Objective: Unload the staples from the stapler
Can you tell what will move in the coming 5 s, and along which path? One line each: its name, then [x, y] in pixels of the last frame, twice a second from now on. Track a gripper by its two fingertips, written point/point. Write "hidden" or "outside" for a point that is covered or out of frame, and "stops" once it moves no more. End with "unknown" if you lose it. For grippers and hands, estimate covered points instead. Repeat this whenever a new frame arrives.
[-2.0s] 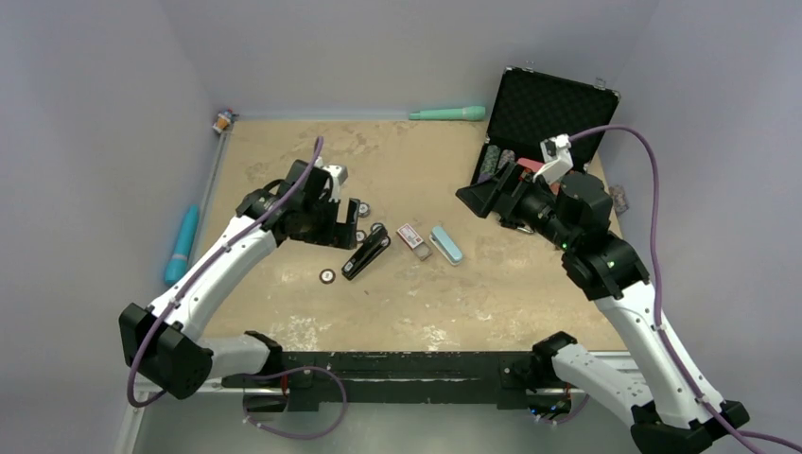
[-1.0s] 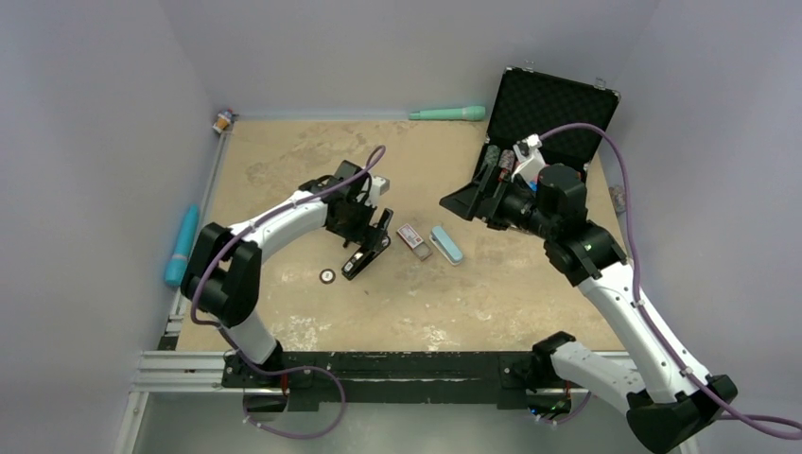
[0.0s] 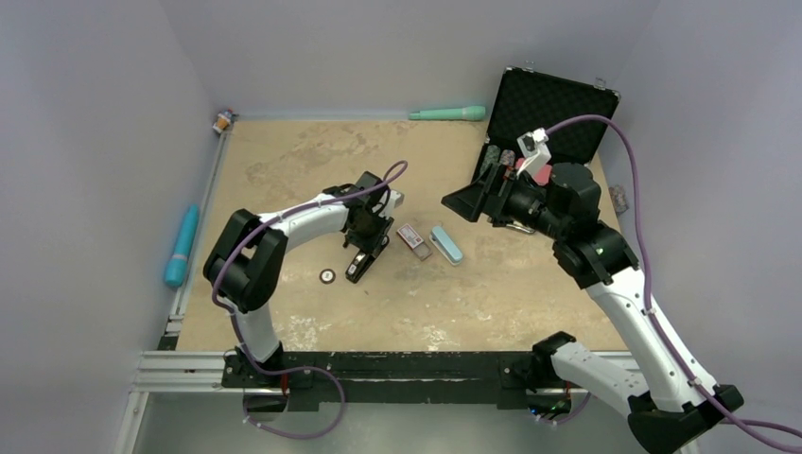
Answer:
black stapler: [367, 256] [366, 255] [369, 244] [381, 236] [403, 220] [413, 199] [417, 190] [423, 181] [424, 180] [425, 182] [423, 188]
robot's left gripper: [367, 250]/[376, 254] [363, 250]/[372, 254] [363, 242]/[373, 246] [377, 231]/[387, 234] [404, 214]/[411, 215] [416, 194]/[418, 196] [424, 182]/[424, 184] [430, 175]/[430, 176] [434, 176]/[435, 177] [434, 175]/[436, 176] [426, 182]/[430, 185]
robot's right gripper: [444, 198]/[468, 200] [444, 203]/[468, 207] [440, 218]/[460, 219] [433, 210]/[452, 206] [428, 175]/[436, 163] [440, 165]/[441, 149] [436, 167]/[436, 153] [430, 161]/[427, 149] [430, 154]/[427, 144] [428, 153]/[426, 149] [423, 162]/[422, 159]

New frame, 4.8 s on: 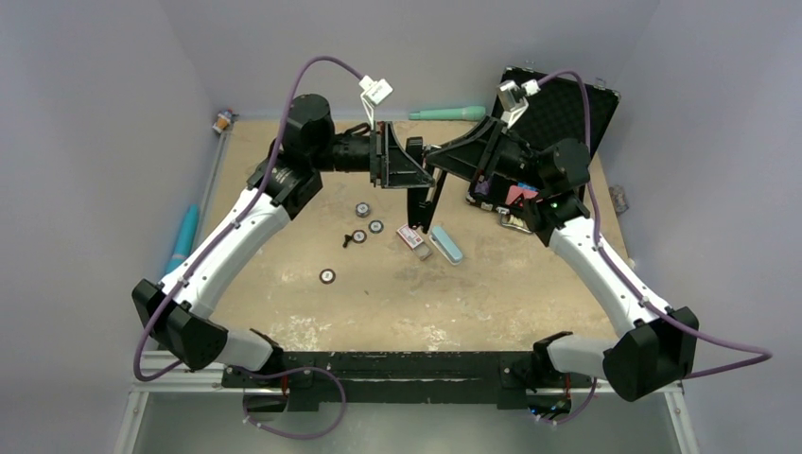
black stapler: [424, 184] [422, 194] [416, 212] [409, 233] [401, 244] [399, 250] [390, 255] stops
robot's left gripper: [432, 178]/[435, 179] [411, 184]/[421, 193] [357, 179]/[377, 181] [355, 207]/[370, 205] [374, 208]/[374, 208] [381, 207]/[381, 206] [378, 216]/[378, 216] [378, 224]/[378, 224] [378, 223]/[378, 222] [380, 221]/[380, 221] [374, 228]/[374, 228]
robot's right gripper: [426, 156]/[425, 153] [421, 168]/[421, 165] [414, 171]/[417, 172] [404, 208]/[411, 213] [393, 222]/[402, 226] [390, 230]/[398, 233] [380, 234]/[388, 237] stops

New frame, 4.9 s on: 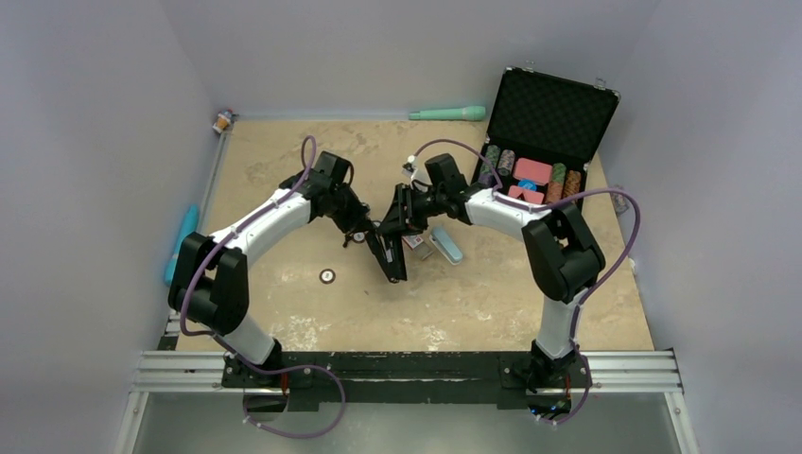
black stapler: [388, 253] [388, 253] [396, 227] [393, 231] [390, 233] [379, 215] [377, 198] [377, 192] [377, 189] [376, 188] [363, 198]
robot's left gripper: [375, 227]/[375, 227] [371, 231]/[371, 231] [355, 260]/[355, 260] [354, 259]/[355, 258] [344, 253]/[374, 236] [363, 226]/[386, 224] [357, 198]/[375, 208] [371, 197]/[381, 204] [379, 200]/[386, 204] [382, 202]/[385, 202] [370, 210]/[375, 209]
robot's right gripper: [379, 231]/[387, 235] [382, 230]/[389, 234] [391, 208]/[400, 212] [389, 214]/[398, 218] [384, 214]/[392, 217] [374, 198]/[379, 202] [377, 169]/[375, 173] [377, 166]/[373, 169] [375, 161]/[371, 165] [373, 160]/[369, 162] [391, 150]/[394, 159]

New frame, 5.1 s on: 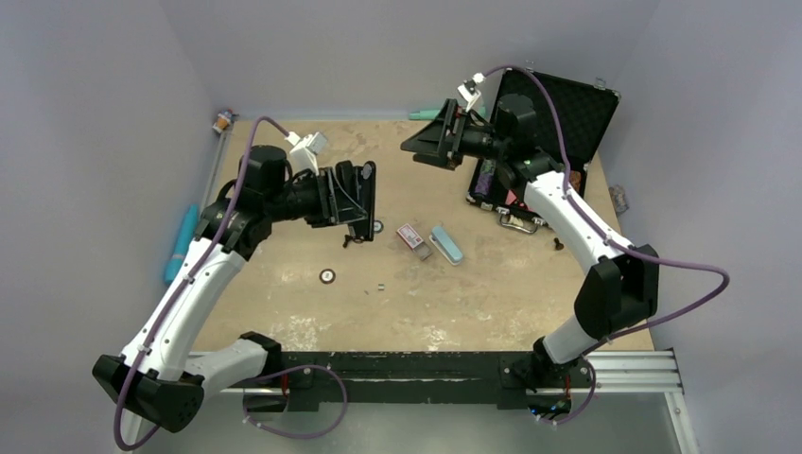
black stapler: [358, 201] [322, 217] [294, 253] [299, 259] stops
light blue stapler: [446, 245] [446, 245] [446, 245] [446, 245] [446, 245] [446, 245] [446, 245] [447, 245] [446, 241] [438, 234] [424, 227]
robot's left gripper: [359, 213]/[366, 212] [318, 227]/[328, 226] [290, 264]/[299, 261] [287, 270]/[314, 261] [288, 246]/[324, 236] [284, 242]/[322, 237] [278, 266]/[316, 260] [284, 271]/[320, 266] [287, 272]/[324, 267] [289, 271]/[325, 267] [294, 267]/[330, 266]
robot's right gripper: [401, 147]/[412, 157] [413, 174]/[434, 180] [416, 181]/[438, 185] [419, 183]/[442, 187] [427, 189]/[453, 193] [433, 221]/[463, 224] [431, 242]/[459, 243] [442, 241]/[449, 241] [444, 231]/[452, 231] [435, 221]/[443, 221] [430, 219]/[437, 220]

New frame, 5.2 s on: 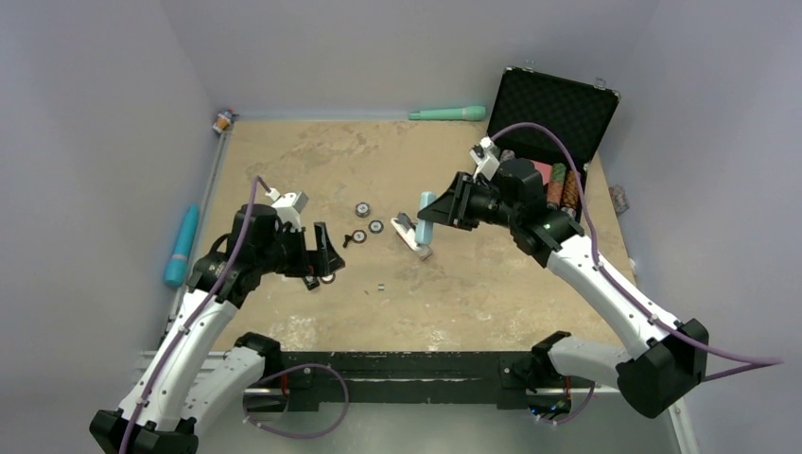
light blue stapler: [416, 225] [397, 193] [398, 175] [394, 168] [392, 168] [390, 170] [387, 185] [382, 225] [377, 245] [371, 259] [364, 274]
robot's left gripper: [311, 261]/[343, 262] [359, 200]/[364, 191] [370, 169]/[361, 163] [381, 171]/[373, 168] [386, 165]/[381, 162] [388, 164]/[385, 162] [393, 169]/[390, 167] [381, 208]/[385, 209] [368, 237]/[375, 239] [366, 244]/[375, 247] [360, 263]/[369, 264]
robot's right gripper: [421, 214]/[427, 215] [408, 182]/[411, 184] [411, 164]/[412, 167] [405, 156]/[406, 159] [401, 158]/[402, 162] [397, 163]/[398, 165] [391, 168]/[393, 171] [392, 194]/[407, 199] [398, 208]/[416, 211] [403, 223]/[406, 224] [396, 243]/[396, 243]

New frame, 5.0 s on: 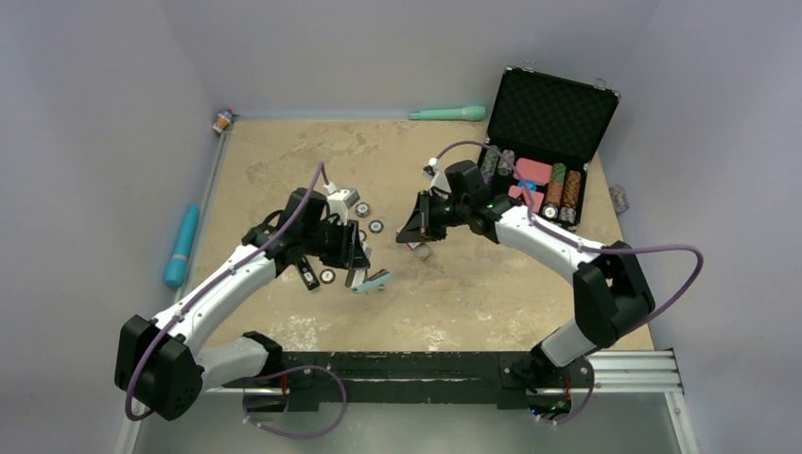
light blue stapler: [365, 273] [357, 283] [357, 280] [357, 278] [355, 279] [350, 272] [341, 247] [359, 217] [370, 184] [368, 170] [363, 166]
robot's left gripper: [360, 262]/[369, 264] [350, 274]/[360, 275] [350, 271]/[361, 271] [349, 264]/[359, 265] [350, 260]/[360, 260] [344, 255]/[355, 256] [335, 241]/[347, 242] [359, 210]/[366, 209] [370, 172]/[372, 171] [370, 160]/[371, 159] [363, 163]/[368, 163]
robot's right gripper: [397, 240]/[397, 240] [373, 255]/[373, 255] [369, 263]/[369, 263] [372, 267]/[372, 267] [374, 294]/[374, 294] [381, 293]/[382, 293] [397, 227]/[421, 225] [388, 197]/[401, 194] [387, 189]/[392, 184] [362, 188]/[364, 185] [355, 192]/[357, 189]

